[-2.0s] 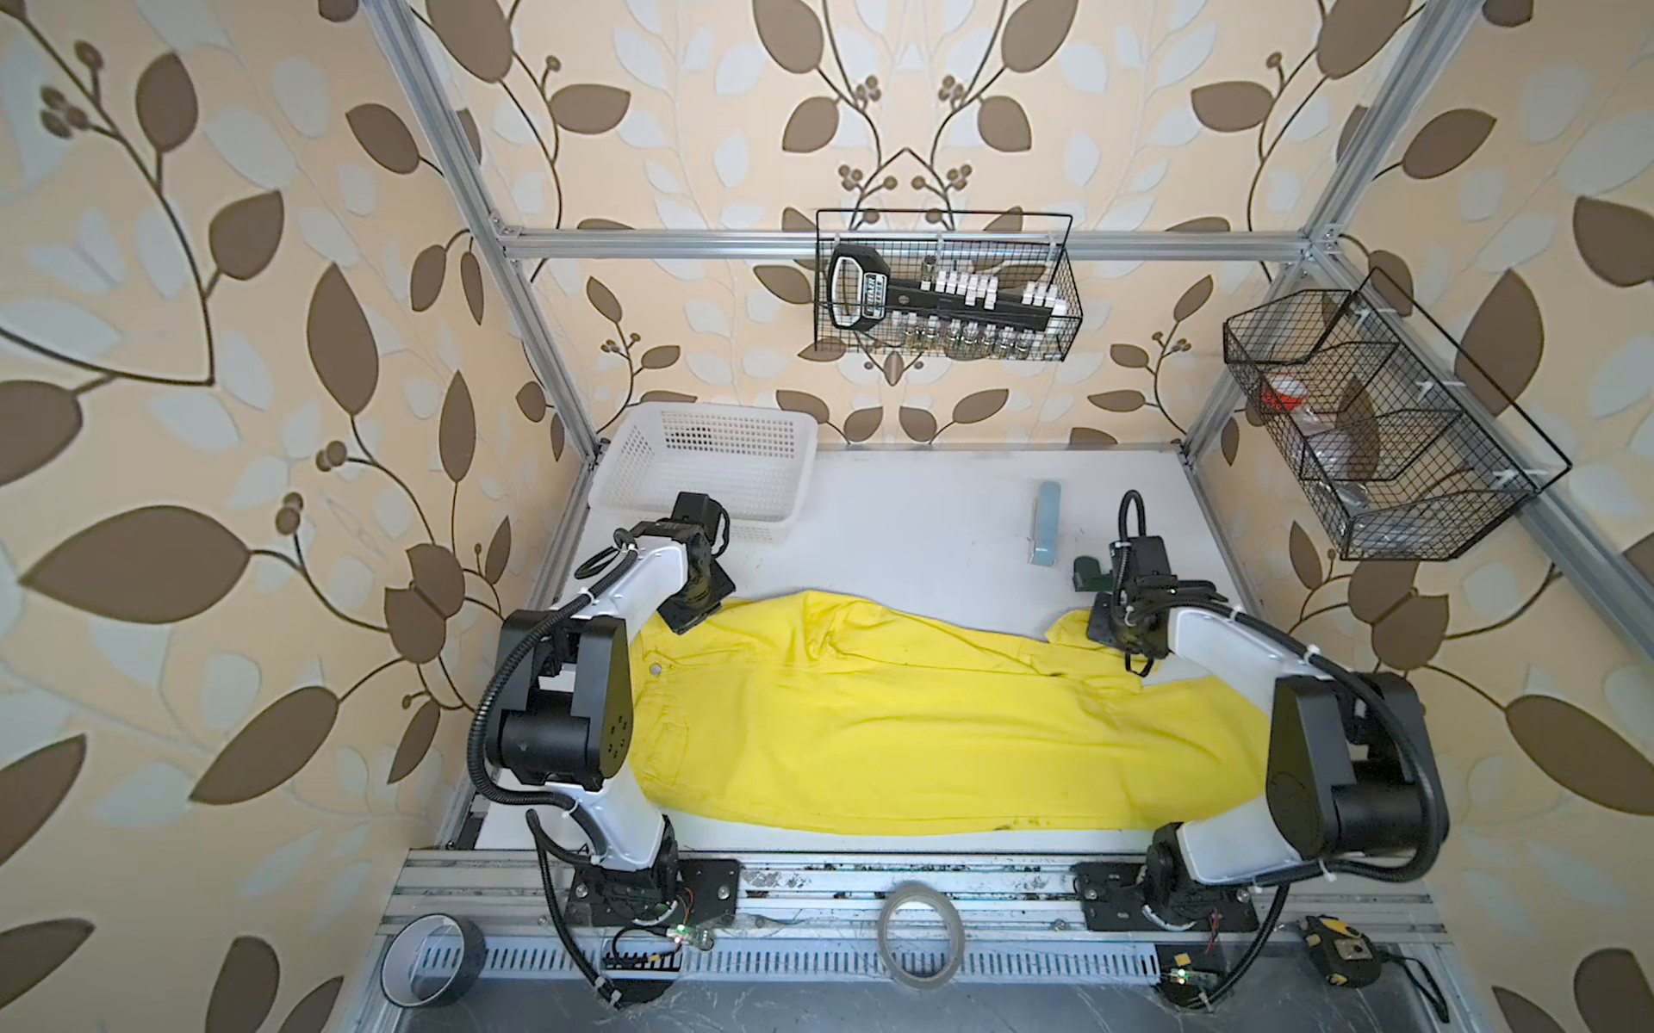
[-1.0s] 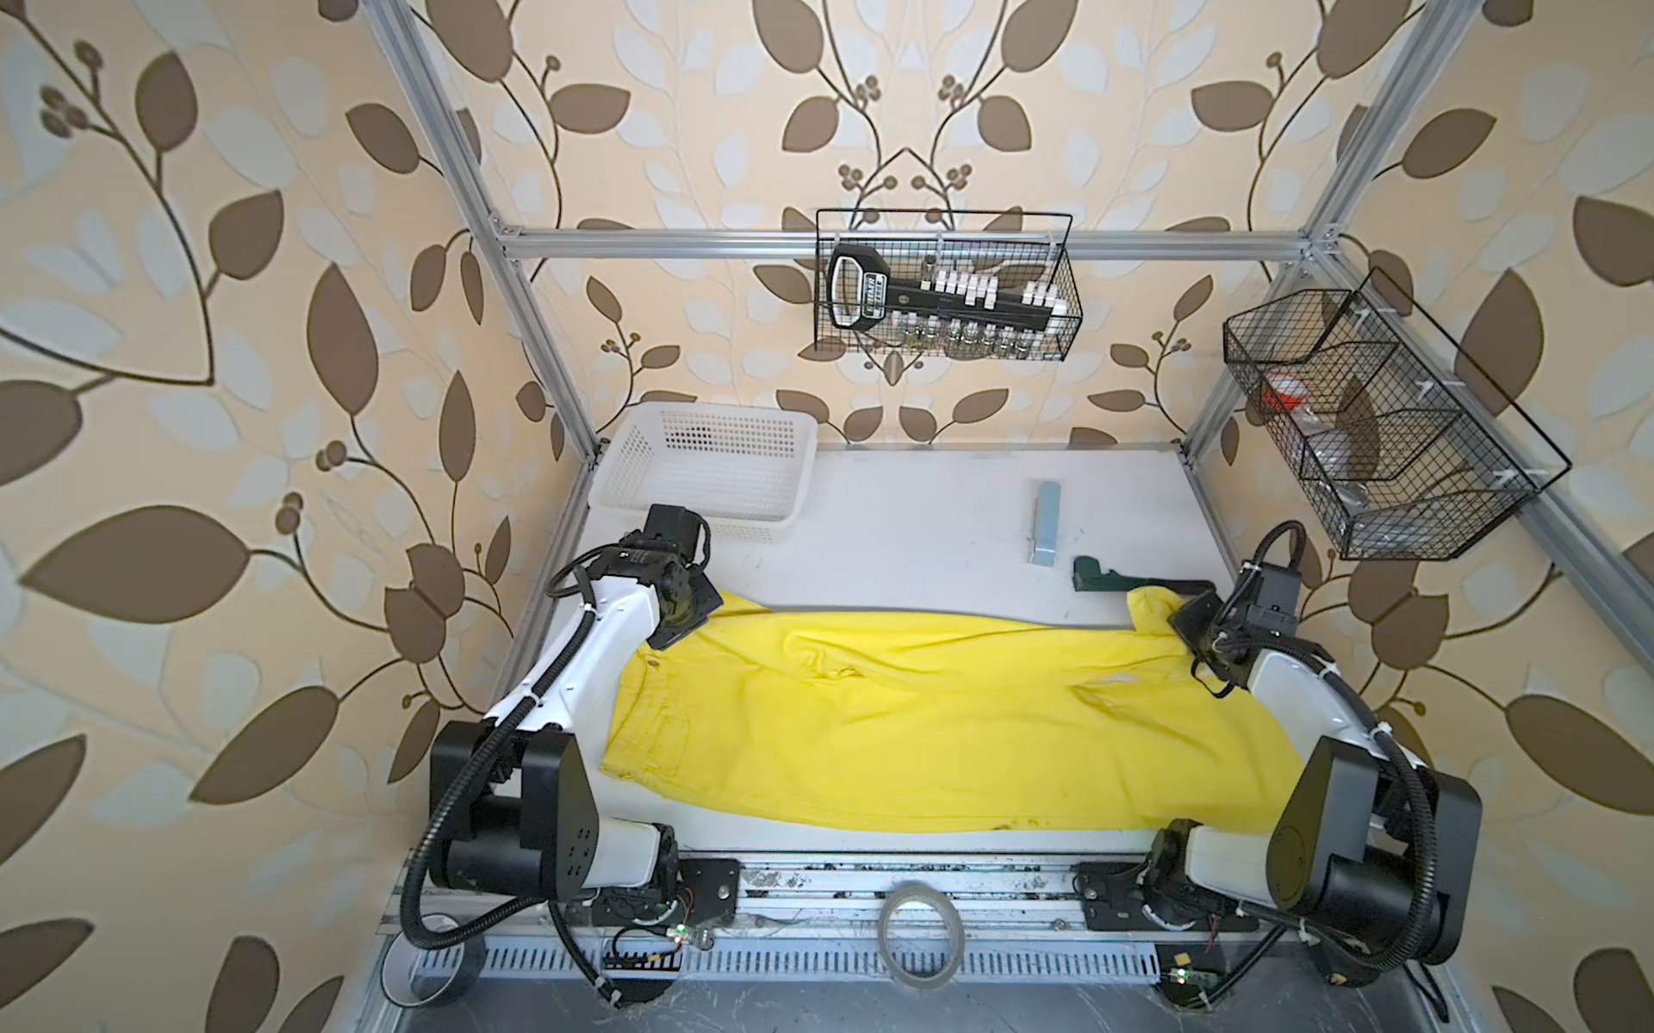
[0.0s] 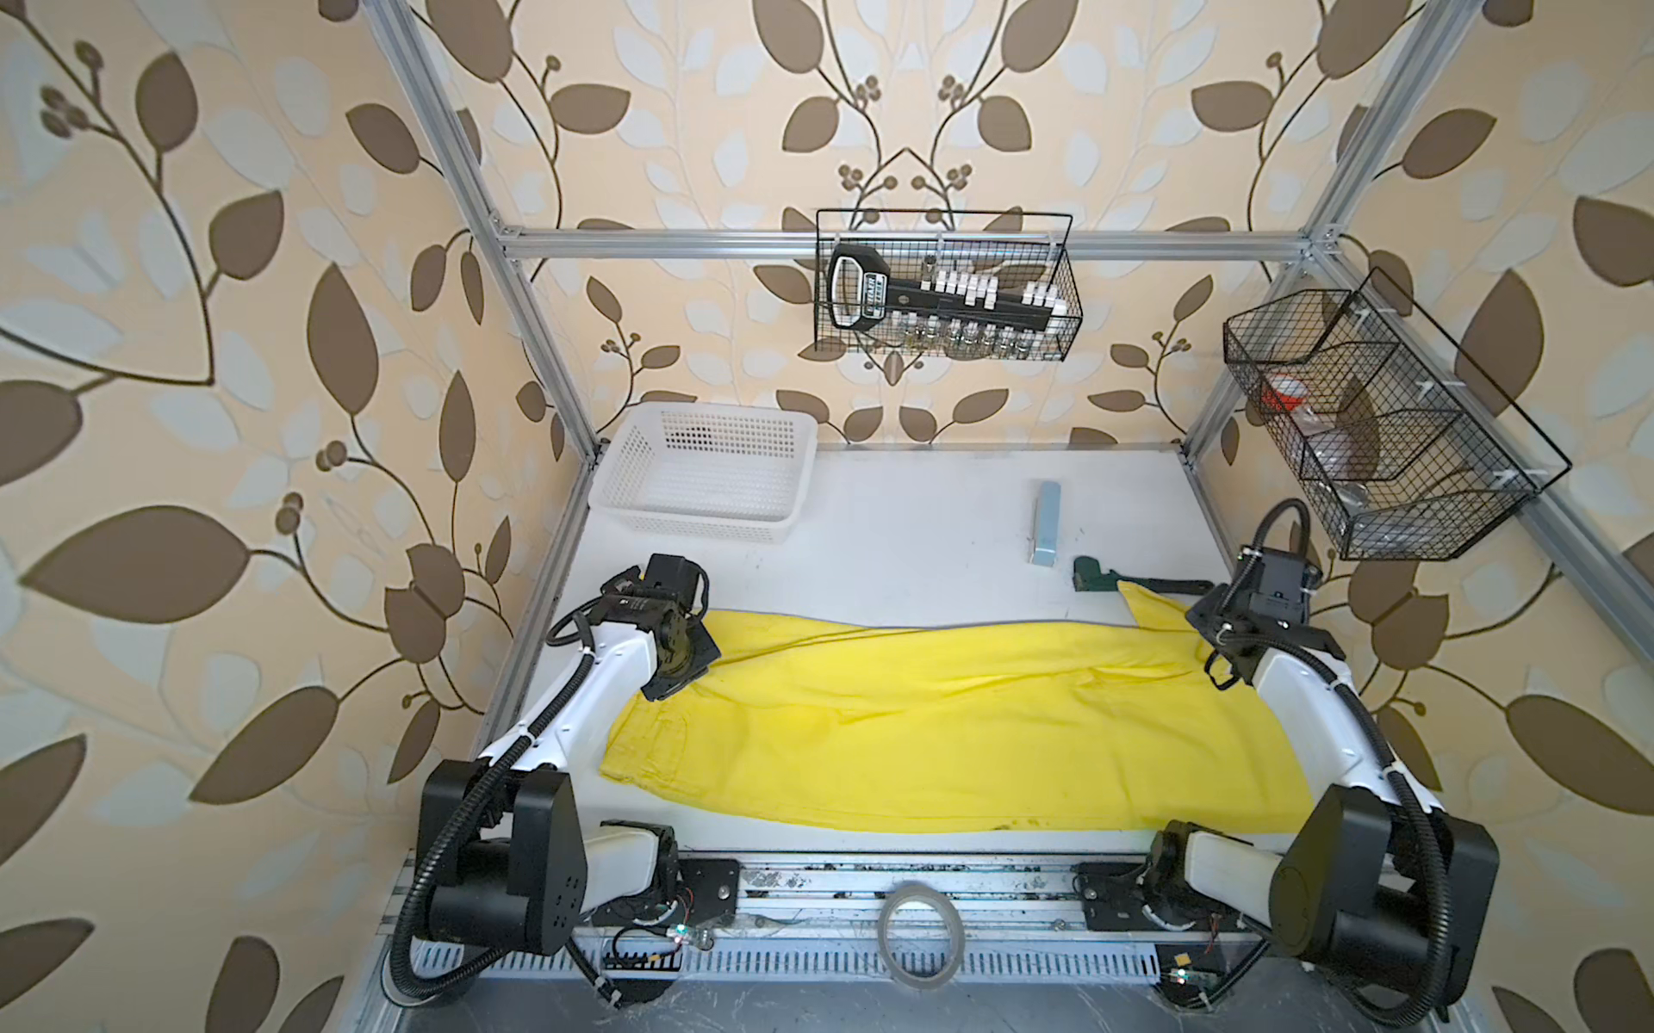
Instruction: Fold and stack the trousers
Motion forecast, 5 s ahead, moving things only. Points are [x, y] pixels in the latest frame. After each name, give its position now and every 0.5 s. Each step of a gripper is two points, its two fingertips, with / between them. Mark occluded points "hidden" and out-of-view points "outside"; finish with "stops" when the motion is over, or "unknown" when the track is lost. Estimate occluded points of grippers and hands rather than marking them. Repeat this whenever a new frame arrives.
left gripper: [687, 679]/[698, 669] [689, 679]/[700, 669] [692, 679]/[702, 669] [693, 677]/[703, 666] [692, 679]/[702, 669] [690, 693]/[700, 682] [681, 664]/[693, 653] [672, 630]/[685, 620] [670, 629]/[683, 619] [649, 615]/[659, 605] [649, 622]/[659, 611]
right gripper: [1191, 622]/[1202, 635] [1169, 613]/[1181, 623] [1146, 604]/[1161, 611] [1185, 595]/[1198, 603] [1228, 613]/[1238, 624] [1256, 635]/[1265, 648] [1245, 655]/[1254, 668] [1227, 671]/[1237, 684] [1221, 666]/[1232, 679] [1278, 626]/[1286, 639] [1256, 646]/[1264, 659]

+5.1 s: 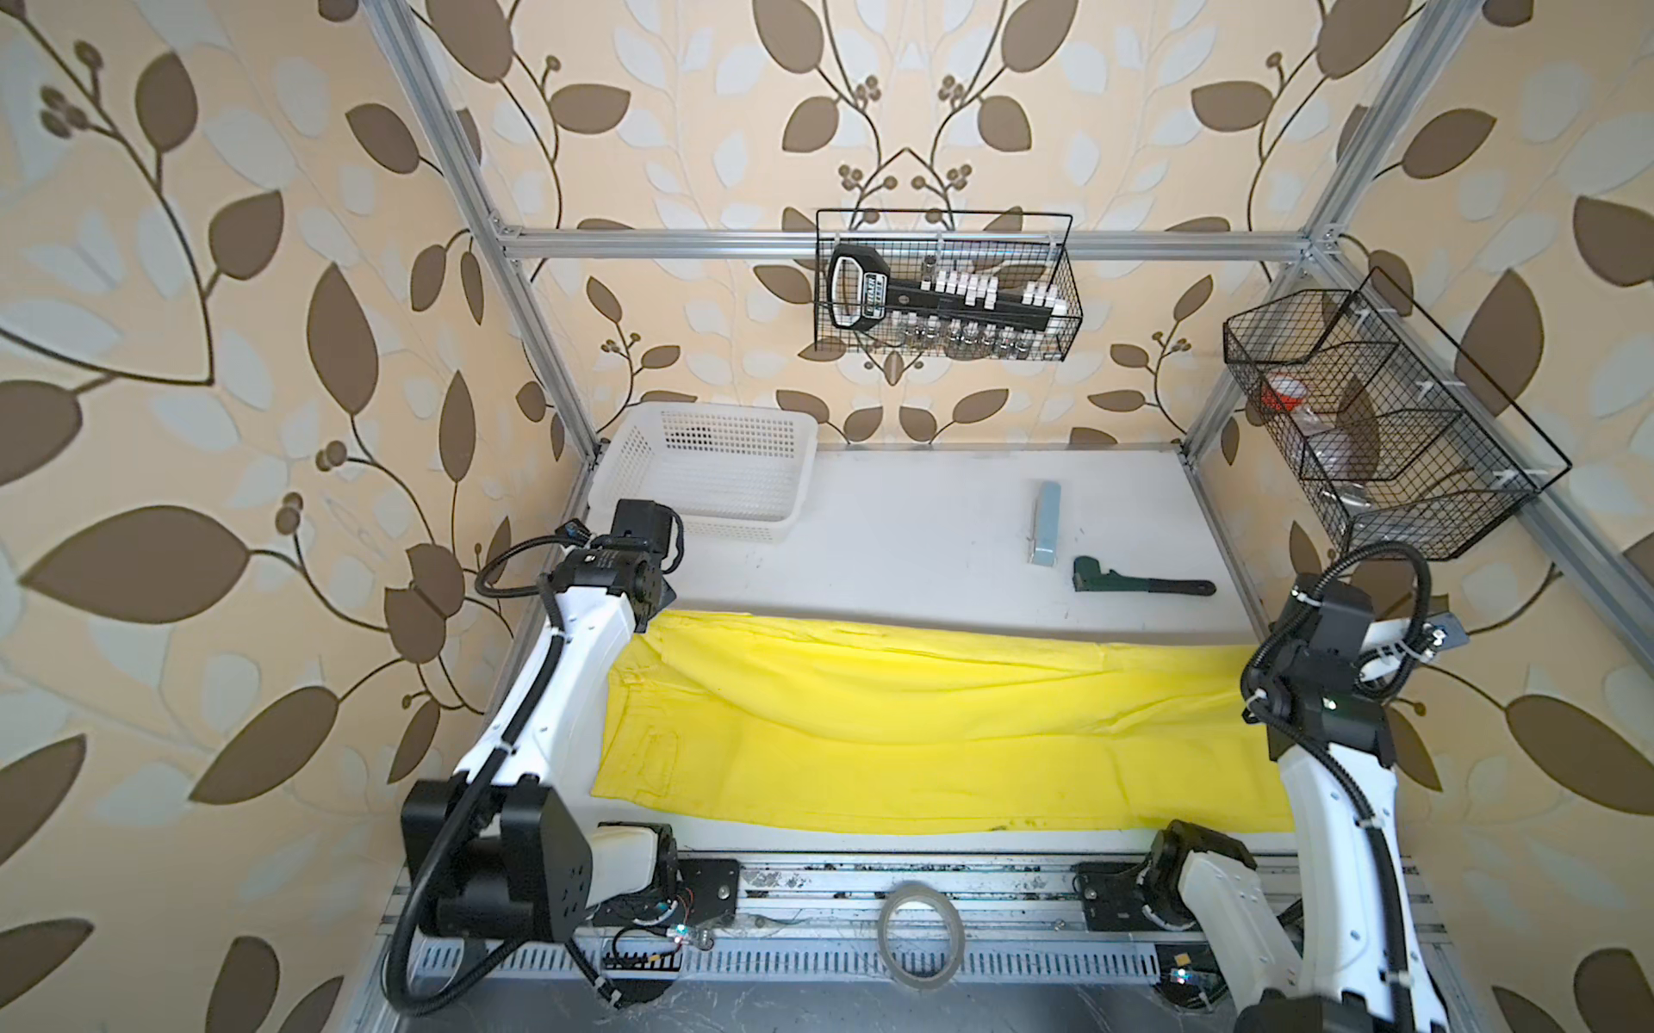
left gripper: [649, 622]/[659, 612] [662, 609]/[672, 599] [669, 593]/[679, 585] [675, 579]/[687, 571] [689, 589]/[713, 577] [731, 635]/[768, 620] [717, 665]/[756, 649] [712, 658]/[750, 637] [715, 630]/[752, 601] [741, 627]/[771, 600] [720, 624]/[737, 605]
right gripper: [1253, 648]/[1261, 661] [1226, 633]/[1235, 645] [1217, 618]/[1226, 629] [1209, 603]/[1220, 614] [1196, 597]/[1211, 613] [1155, 615]/[1178, 638] [1111, 649]/[1138, 672] [1116, 644]/[1144, 668] [1138, 620]/[1164, 645] stops

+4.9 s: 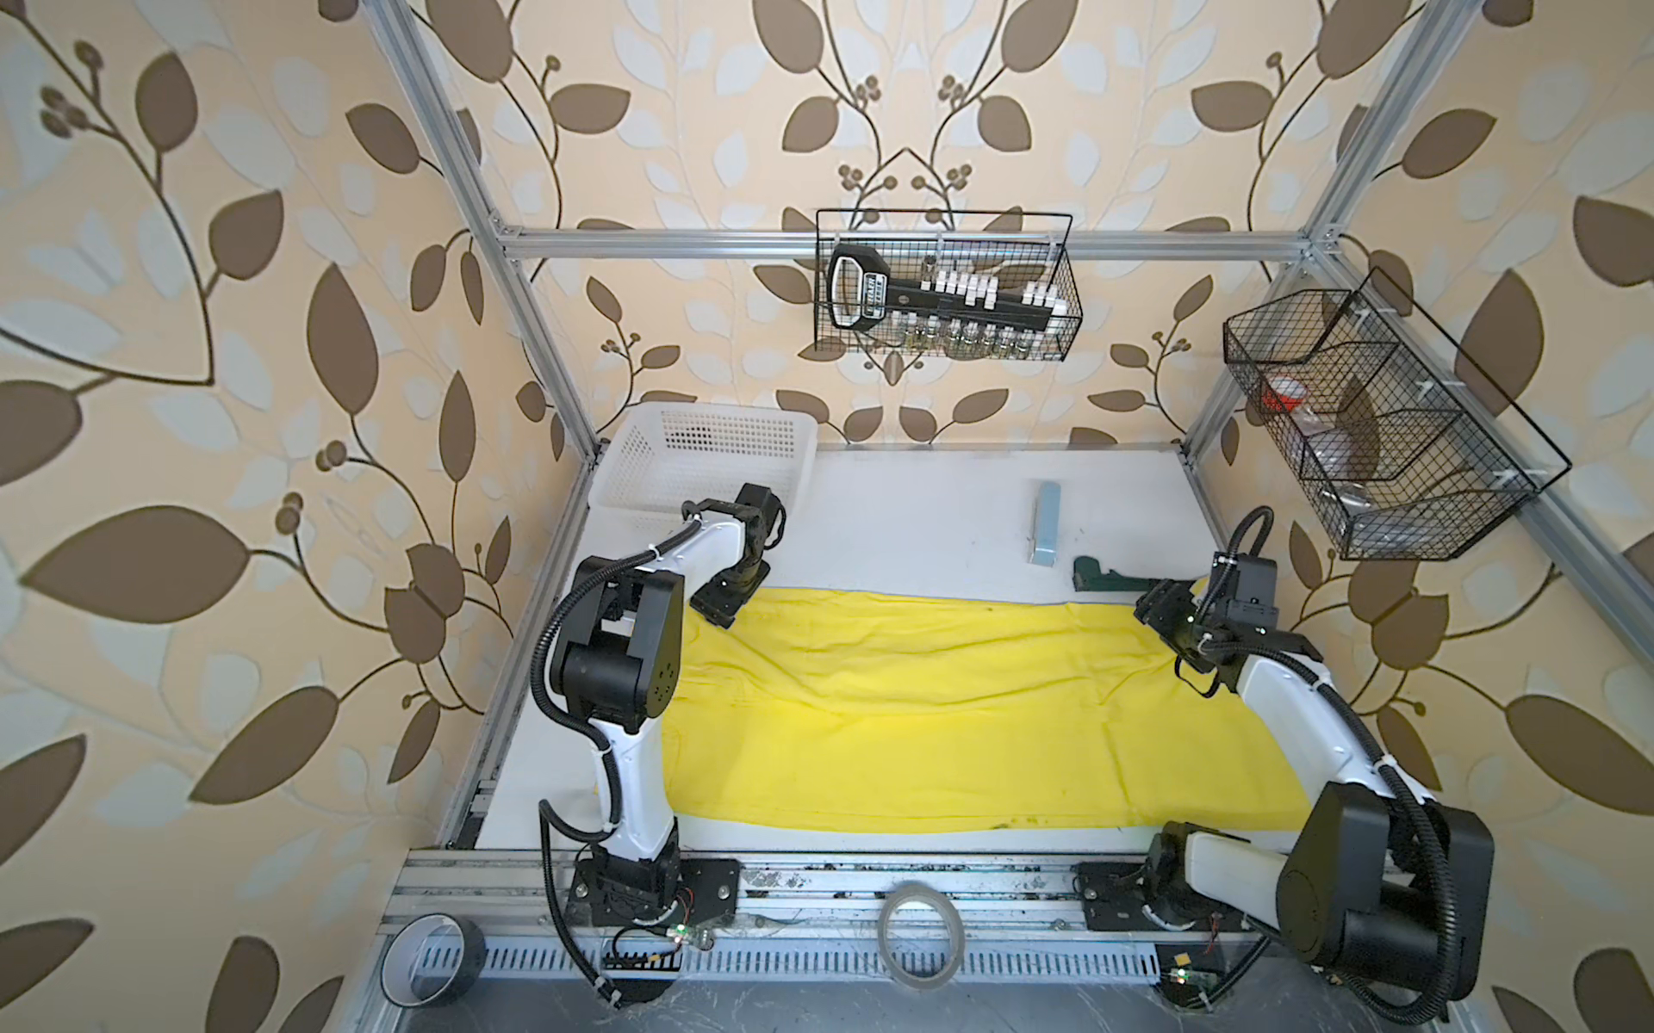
yellow trousers: [956, 713] [956, 713] [956, 713] [961, 716] [968, 721] [973, 723] [977, 723] [968, 706] [961, 682] [969, 690] [990, 718]
left gripper: [721, 625]/[739, 604] [711, 617]/[721, 607] [708, 617]/[718, 607] [699, 628]/[709, 618] [689, 653]/[700, 642] [687, 671]/[698, 661] [687, 679]/[698, 669] [690, 628]/[700, 617] [695, 576]/[706, 566] [687, 581]/[698, 571] [685, 659]/[695, 648]
right gripper: [1142, 617]/[1168, 640] [1142, 617]/[1168, 640] [1155, 604]/[1173, 622] [1155, 603]/[1167, 615] [1138, 603]/[1148, 614] [1128, 598]/[1139, 608] [1124, 594]/[1134, 604] [1159, 566]/[1169, 576] [1184, 555]/[1194, 566] [1199, 586]/[1207, 599] [1225, 666]/[1233, 679]

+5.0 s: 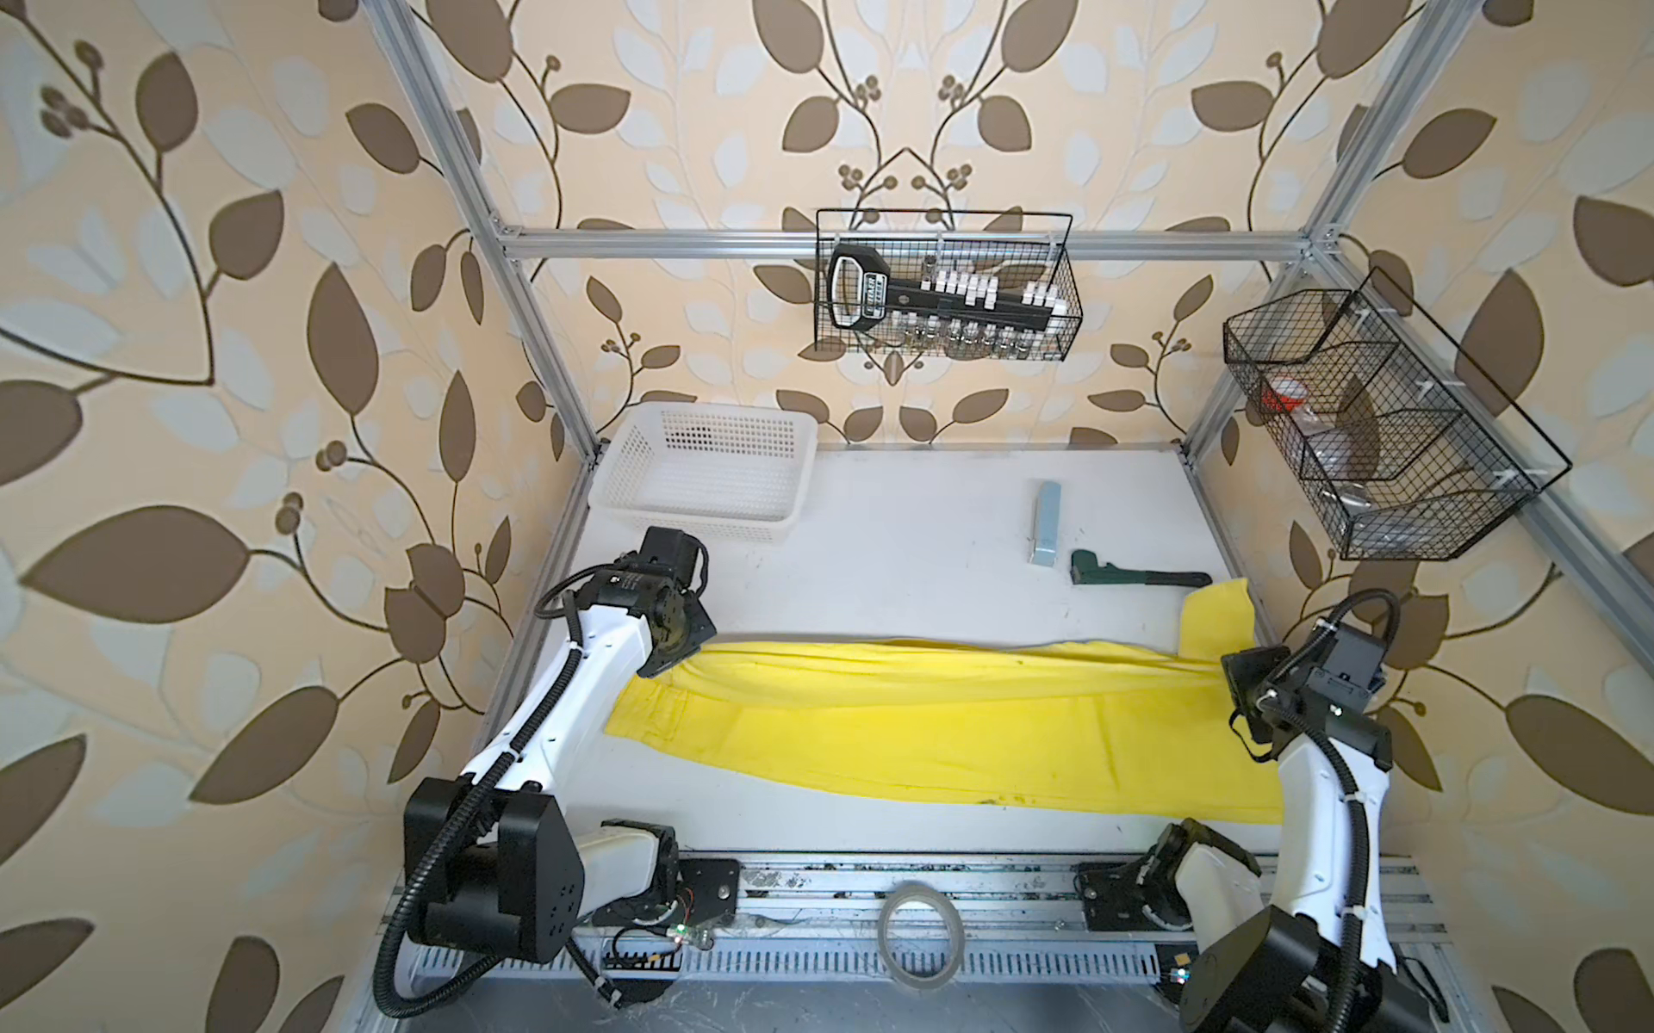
yellow trousers: [990, 718] [995, 726] [990, 717] [980, 685] [978, 667] [990, 681] [1000, 703] [998, 703] [989, 694] [983, 681] [987, 667]
left gripper: [685, 659]/[695, 648] [685, 695]/[695, 684] [689, 656]/[699, 646] [705, 579]/[716, 568] [713, 541]/[724, 531] [712, 567]/[722, 557] [695, 628]/[705, 618] [693, 655]/[703, 645] [706, 601]/[716, 591] [722, 549]/[733, 539] [737, 535]/[747, 525]
right gripper: [1225, 666]/[1233, 679] [1209, 726]/[1217, 739] [1212, 687]/[1220, 699] [1224, 598]/[1232, 611] [1236, 563]/[1244, 576] [1241, 599]/[1249, 612] [1216, 678]/[1223, 691] [1199, 715]/[1207, 727] [1212, 661]/[1221, 672] [1224, 607]/[1235, 617] [1217, 570]/[1228, 577]

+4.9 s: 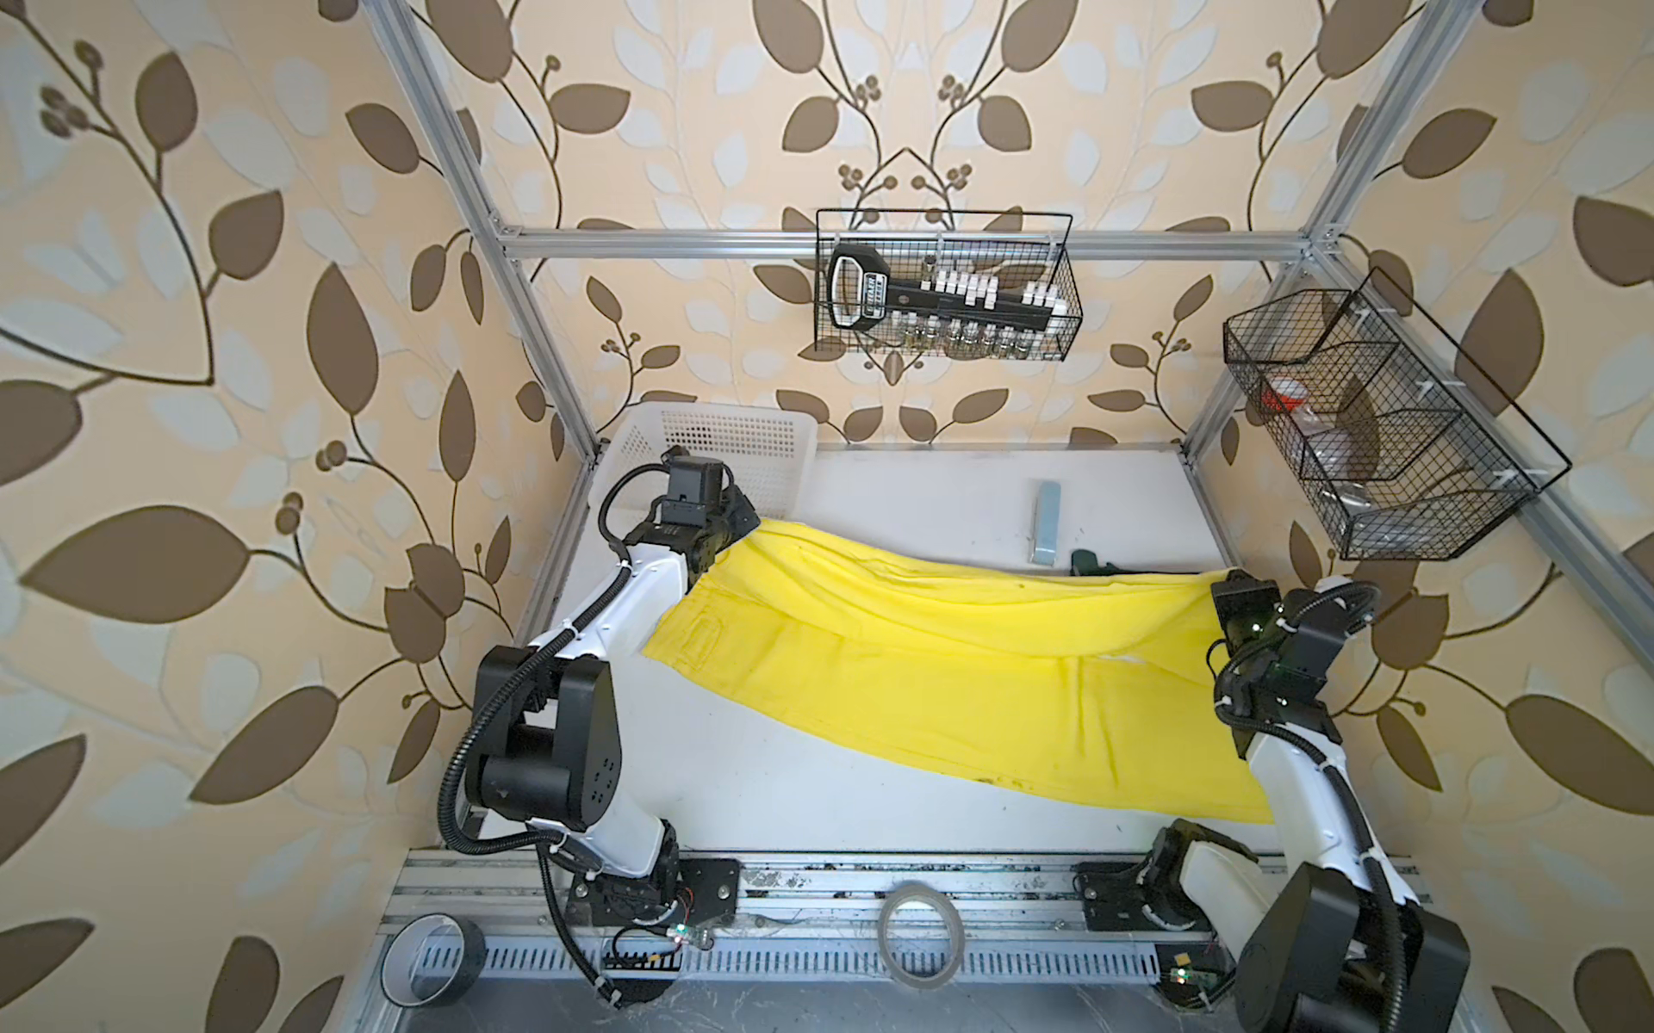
yellow trousers: [987, 671] [987, 648] [993, 656] [1004, 677] [1008, 689] [1004, 693] [999, 695] [997, 695] [995, 695] [976, 693] [956, 683]
left gripper: [737, 540]/[747, 529] [737, 516]/[747, 506] [727, 540]/[737, 529] [713, 587]/[724, 577] [704, 633]/[715, 622] [697, 651]/[708, 641] [688, 663]/[699, 653] [694, 673]/[710, 659] [706, 683]/[732, 662] [678, 697]/[703, 674] [682, 679]/[711, 655]
right gripper: [1217, 578]/[1228, 586] [1217, 537]/[1228, 542] [1229, 562]/[1239, 569] [1205, 624]/[1216, 632] [1187, 687]/[1196, 696] [1192, 714]/[1200, 726] [1192, 721]/[1200, 733] [1190, 719]/[1197, 732] [1187, 716]/[1195, 729] [1152, 708]/[1161, 721] [1122, 681]/[1132, 694]

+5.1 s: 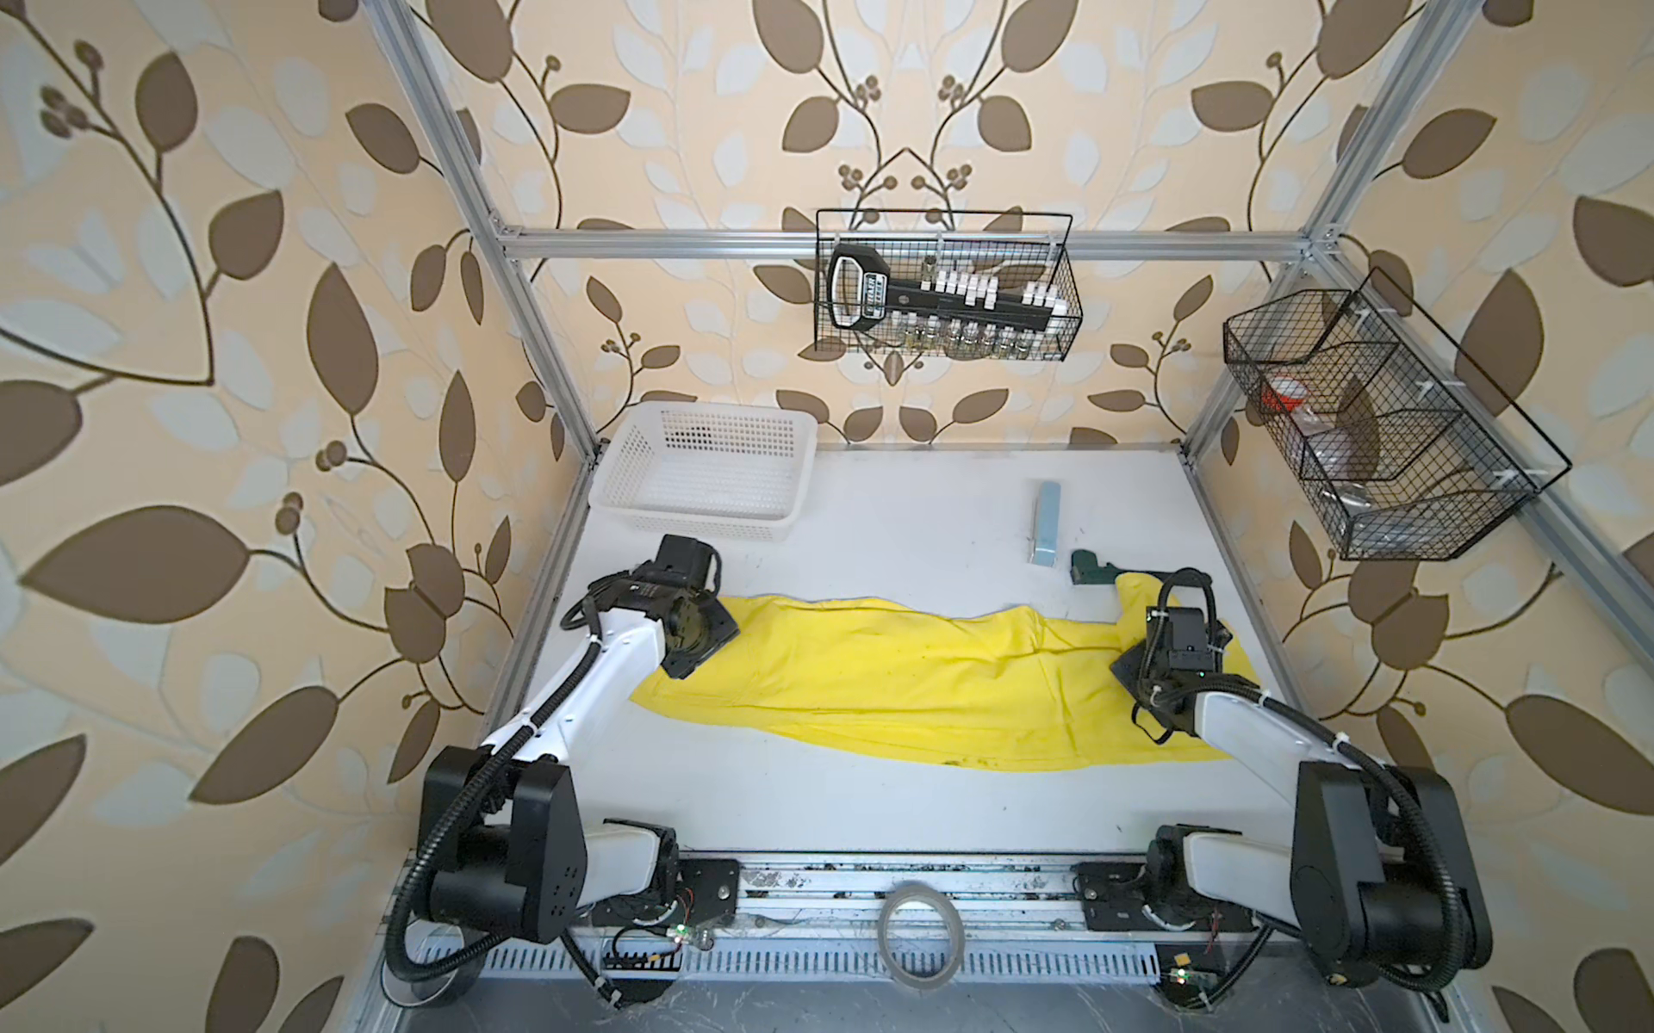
left gripper: [690, 669]/[721, 646] [777, 681]/[794, 672] [783, 681]/[799, 674] [783, 679]/[799, 671] [781, 678]/[800, 669] [768, 666]/[811, 653] [792, 687]/[836, 678] [791, 696]/[837, 688] [778, 692]/[826, 686] stops
right gripper: [1116, 671]/[1127, 684] [1119, 638]/[1129, 650] [1180, 650]/[1190, 663] [1192, 713]/[1200, 726] [1195, 727]/[1206, 744] [1204, 718]/[1215, 746] [1153, 686]/[1174, 713] [1146, 660]/[1173, 688] [1163, 655]/[1197, 685] [1179, 652]/[1212, 679] [1202, 640]/[1225, 661]

